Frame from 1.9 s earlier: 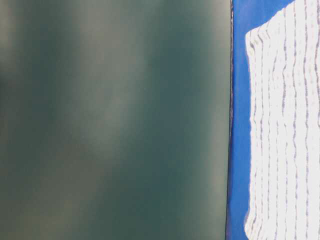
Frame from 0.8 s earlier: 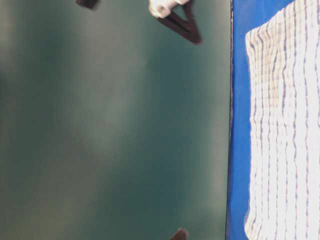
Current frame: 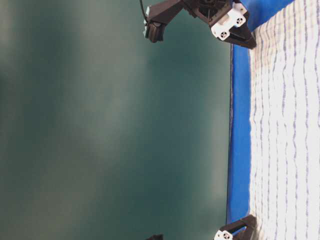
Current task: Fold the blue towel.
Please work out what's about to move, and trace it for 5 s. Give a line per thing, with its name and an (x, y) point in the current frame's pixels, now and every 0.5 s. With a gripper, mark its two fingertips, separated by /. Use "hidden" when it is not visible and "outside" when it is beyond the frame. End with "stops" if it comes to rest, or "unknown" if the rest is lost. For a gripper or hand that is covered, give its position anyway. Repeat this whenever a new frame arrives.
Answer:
white towel with blue stripes: (286, 127) (286, 127) (283, 128) (278, 128) (280, 128) (287, 122) (292, 122) (297, 122) stops
right gripper: (255, 47)/(251, 46) (253, 46)/(251, 46) (243, 48)/(241, 47) (231, 49)/(229, 48) (231, 37)/(229, 37) (259, 2)/(257, 2) (256, 8)/(253, 9) (253, 14)/(249, 16) (256, 17)/(252, 18) (273, 19)/(269, 20) (287, 23)/(284, 23)
left gripper: (255, 218)/(251, 216) (253, 218)/(250, 217) (244, 221)/(241, 220) (230, 225)/(227, 224) outside outside outside outside outside outside outside

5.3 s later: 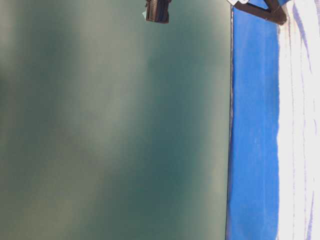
white towel with blue stripes: (299, 122) (287, 122) (271, 132) (255, 142) (243, 142) (247, 100) (243, 62) (256, 29) (279, 61) (285, 92) (286, 98)
right gripper: (285, 23)/(283, 23) (245, 28)/(243, 28) (220, 41)/(218, 41) (195, 53)/(193, 53) (173, 69)/(171, 68) (163, 98)/(162, 97) (167, 101)/(165, 100) (180, 68)/(179, 67) (201, 88)/(199, 87) (206, 113)/(203, 113) (188, 99)/(185, 99)
left gripper: outside outside outside outside outside (193, 84)/(186, 82) (198, 26)/(190, 23) (224, 0)/(216, 0) (301, 19)/(295, 18) (319, 92)/(317, 89) (273, 138)/(268, 130)

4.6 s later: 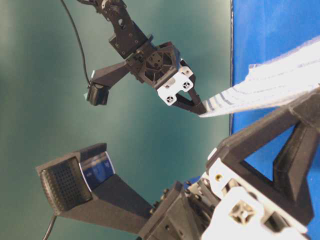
white towel with blue stripes: (285, 92) (287, 99) (288, 105) (288, 105) (288, 105) (288, 105) (288, 105) (288, 105) (288, 105) (286, 109) (280, 116)
right gripper: (206, 113)/(203, 113) (185, 96)/(182, 97) (165, 75)/(162, 77) (156, 37)/(152, 39) (181, 50)/(177, 52) (206, 64)/(203, 66) (234, 77)/(231, 77) (257, 83)/(254, 81) (257, 83)/(255, 82) (251, 84)/(249, 83) (236, 87)/(234, 86)
left gripper: (319, 92)/(317, 89) (265, 145)/(260, 136) (212, 191)/(204, 180) (172, 200)/(165, 195) (194, 175)/(188, 171) (216, 150)/(212, 147) (241, 133)/(237, 131) (261, 134)/(258, 132) (260, 134)/(257, 132) (254, 135)/(251, 134) (239, 137)/(237, 136)

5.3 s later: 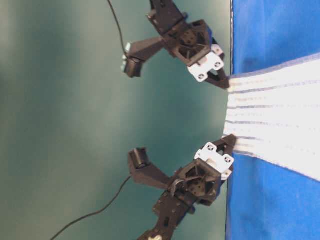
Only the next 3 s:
white towel with blue stripes: (278, 116) (277, 116) (287, 117) (301, 118) (304, 116) stops
right gripper: (229, 88)/(227, 87) (223, 86)/(221, 86) (257, 79)/(254, 79) (290, 68)/(286, 70) (284, 58)/(278, 60) (229, 36)/(222, 40) (175, 14)/(167, 20)
left gripper: (235, 136)/(233, 135) (241, 149)/(237, 147) (275, 166)/(270, 164) (310, 181)/(306, 177) (319, 184)/(318, 179) outside outside

